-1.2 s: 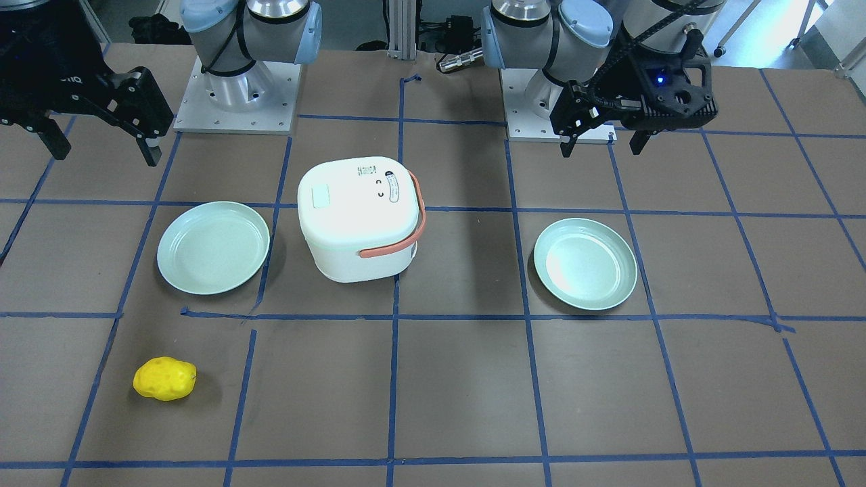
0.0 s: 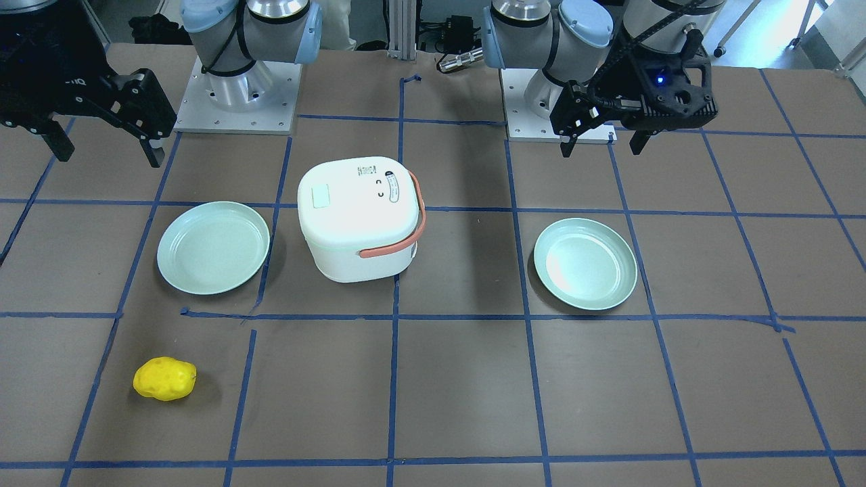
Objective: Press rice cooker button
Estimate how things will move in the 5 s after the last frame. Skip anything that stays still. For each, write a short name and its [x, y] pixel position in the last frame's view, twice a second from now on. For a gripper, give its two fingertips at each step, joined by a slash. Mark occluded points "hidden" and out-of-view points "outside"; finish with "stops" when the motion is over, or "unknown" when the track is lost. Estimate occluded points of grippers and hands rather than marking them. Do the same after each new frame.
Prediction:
robot's right gripper: [156, 162]/[71, 155] [167, 162]/[85, 155] [172, 160]/[92, 153] [174, 161]/[95, 155] [200, 166]/[178, 164] [273, 165]/[272, 165] [316, 183]/[315, 183] [320, 191]/[319, 191] [320, 194]/[319, 194] [322, 197]/[312, 196] [311, 201]/[256, 193]

